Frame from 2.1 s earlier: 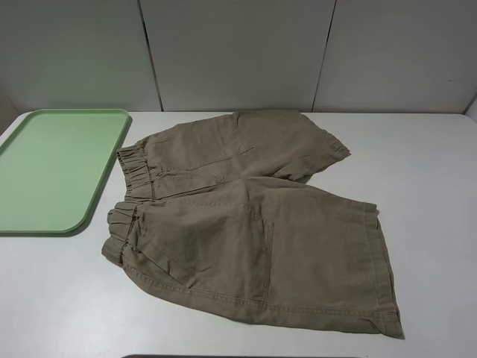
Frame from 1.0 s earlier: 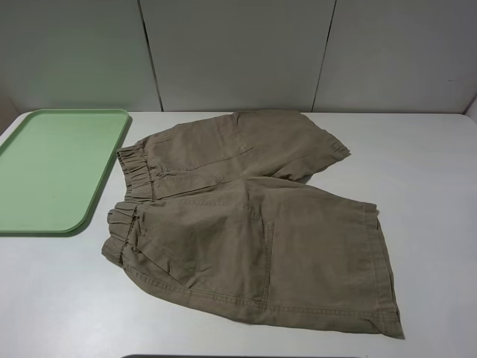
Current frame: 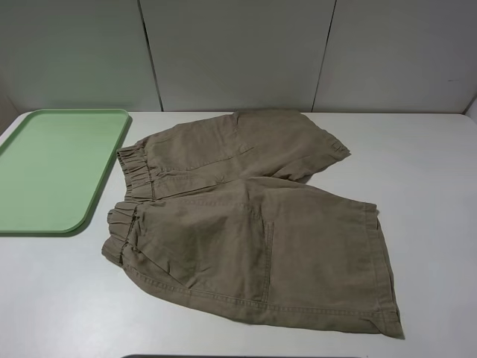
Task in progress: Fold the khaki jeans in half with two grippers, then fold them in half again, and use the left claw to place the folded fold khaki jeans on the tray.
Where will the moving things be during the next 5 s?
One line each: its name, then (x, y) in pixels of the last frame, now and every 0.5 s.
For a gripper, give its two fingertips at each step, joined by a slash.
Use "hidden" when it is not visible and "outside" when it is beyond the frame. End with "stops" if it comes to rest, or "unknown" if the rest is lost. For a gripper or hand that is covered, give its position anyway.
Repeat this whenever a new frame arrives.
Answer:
left gripper: outside outside outside outside outside outside outside (125, 257)/(136, 208) (140, 260)/(145, 210) (113, 275)/(128, 221) (92, 285)/(115, 228)
right gripper: outside outside outside (426, 259)/(464, 186) (411, 278)/(433, 201) (393, 290)/(406, 218) (377, 308)/(379, 240) (365, 321)/(361, 255) (360, 327)/(359, 260) (359, 334)/(357, 266) (356, 337)/(355, 268)

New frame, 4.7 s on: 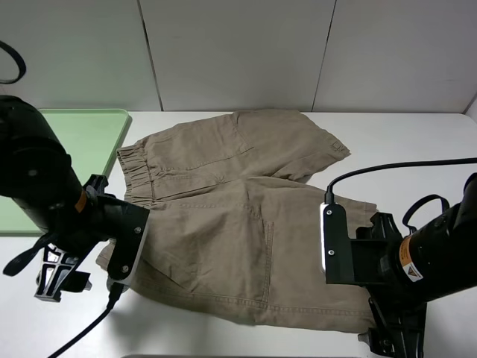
khaki jeans: (253, 223) (253, 223) (253, 223) (253, 223) (253, 223) (254, 223) (254, 222) (254, 220) (253, 215) (254, 215) (264, 226)
left gripper: (89, 286)/(113, 228) (95, 285)/(116, 228) (103, 289)/(125, 233) (115, 288)/(134, 233) (120, 285)/(136, 231) (124, 283)/(138, 230) (128, 281)/(139, 229) (130, 279)/(139, 231) (136, 255)/(138, 249) (131, 253)/(132, 247) (114, 271)/(116, 264)
right gripper: (359, 337)/(356, 268) (354, 337)/(354, 267) (356, 335)/(354, 267) (367, 348)/(357, 281) (362, 352)/(351, 287) (357, 351)/(346, 289) (356, 344)/(348, 285) (355, 319)/(350, 278) (349, 286)/(349, 280) (356, 277)/(356, 271) outside

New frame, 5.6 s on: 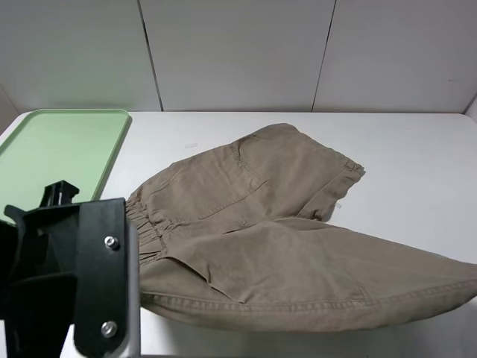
khaki jeans: (277, 240) (256, 206) (226, 178) (197, 172) (199, 181) (213, 196) (218, 201) stops
left gripper: (93, 295)/(95, 287) (90, 223)/(93, 217) (54, 169)/(57, 163) (35, 139)/(38, 133) (40, 140)/(43, 131) (40, 159)/(41, 135) outside outside outside outside outside
right gripper: outside (362, 151)/(364, 145) (340, 116)/(342, 110) (311, 113)/(314, 107) (313, 129)/(314, 121) (332, 143)/(324, 125) (374, 94)/(365, 68) outside outside outside outside

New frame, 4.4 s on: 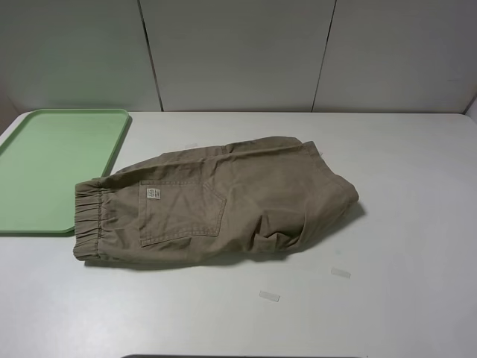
right gripper: outside outside outside outside outside outside outside (410, 42)/(417, 37) (330, 120)/(362, 130) (313, 122)/(336, 122) (312, 135)/(336, 127)

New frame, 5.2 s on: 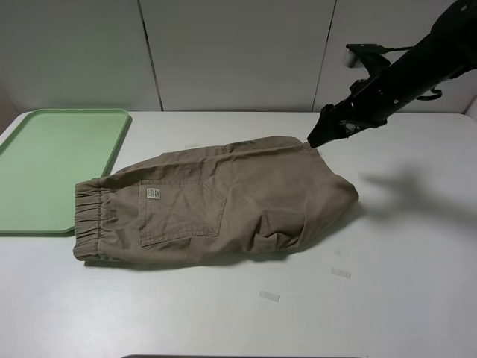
khaki jeans: (218, 201) (218, 201) (218, 201) (218, 201) (218, 202) (219, 202) (256, 198) (293, 192) (294, 190) (294, 188) (278, 188)
right gripper: (310, 145)/(337, 136) (308, 160)/(338, 158) (310, 175)/(339, 174) (311, 177)/(341, 175) (299, 180)/(329, 176) (291, 186)/(312, 182) (327, 181)/(338, 182) (336, 165)/(352, 171) (302, 154)/(322, 157) (268, 143)/(292, 144) (248, 153)/(264, 158)

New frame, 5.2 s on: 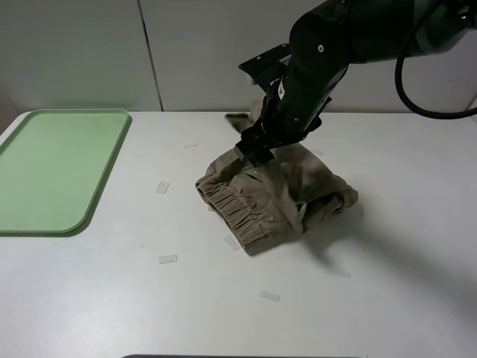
right gripper: (241, 156)/(255, 163) (244, 139)/(257, 165) (291, 131)/(305, 147) (389, 119)/(411, 121) (442, 114)/(473, 125) outside outside outside outside outside outside

